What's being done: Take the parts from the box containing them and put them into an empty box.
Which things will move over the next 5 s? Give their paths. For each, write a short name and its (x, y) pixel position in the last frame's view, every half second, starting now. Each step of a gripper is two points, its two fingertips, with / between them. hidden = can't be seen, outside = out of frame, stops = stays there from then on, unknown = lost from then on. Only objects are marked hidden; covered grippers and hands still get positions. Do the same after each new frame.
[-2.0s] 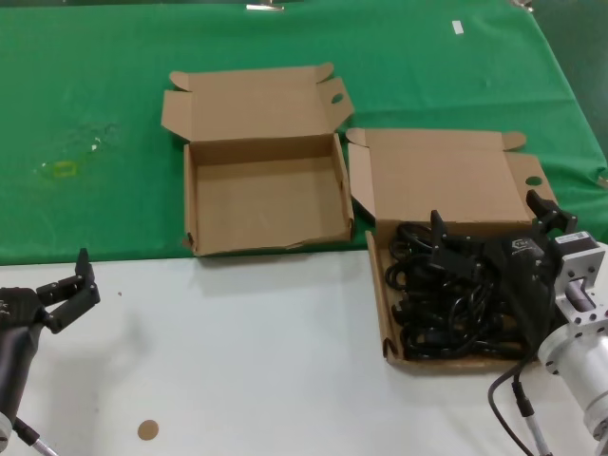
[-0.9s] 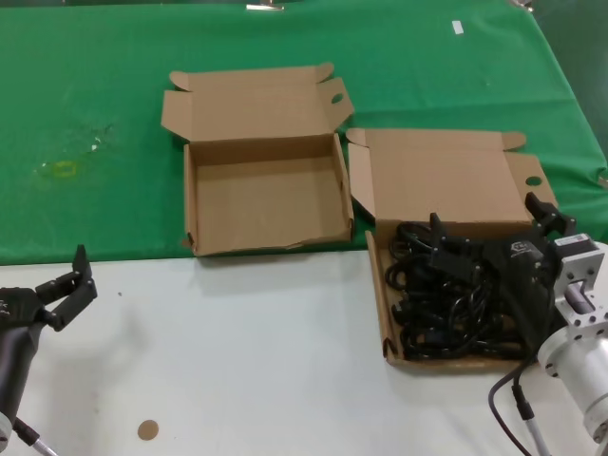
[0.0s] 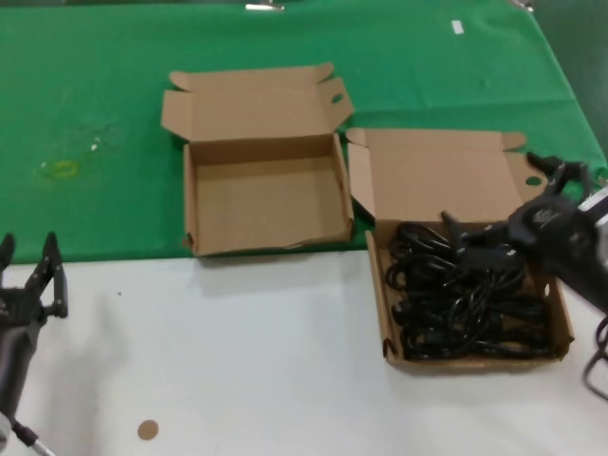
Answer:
black bundled power cord: (487, 291) (487, 291) (487, 291) (487, 291) (487, 291) (487, 291) (488, 292) (490, 293) (491, 294) (441, 228) (348, 182)
robot's left gripper: (12, 244)/(60, 241) (30, 240)/(44, 239) stops
robot's right gripper: (450, 218)/(532, 160) (502, 270)/(532, 171) (565, 312)/(538, 210) (557, 316)/(512, 224) (530, 322)/(487, 235) (521, 324)/(480, 245) (513, 316)/(482, 255) (506, 305)/(488, 270) (509, 291)/(500, 273) (477, 228)/(472, 216) (362, 177)/(357, 165)

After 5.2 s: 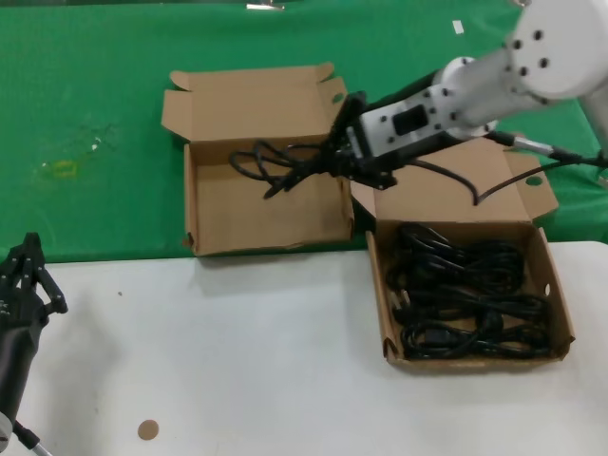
black bundled power cord: (299, 169) (263, 175) (267, 171) (264, 182) (262, 193) (259, 201) stops
robot's left gripper: (34, 240)/(40, 239) (34, 240)/(40, 239) (34, 240)/(40, 239) (34, 240)/(40, 239) (34, 240)/(40, 239) (31, 240)/(43, 239) (20, 241)/(53, 239) outside/(72, 243) outside/(82, 247) outside/(86, 248) outside/(86, 248)
robot's right gripper: (325, 169)/(321, 158) (286, 175)/(282, 164) (288, 170)/(284, 159) (297, 173)/(289, 154) (294, 175)/(280, 136) (289, 193)/(267, 119) (254, 212)/(254, 122) (247, 212)/(279, 125) (282, 205)/(342, 134) (350, 205)/(430, 159) (421, 215)/(511, 190)

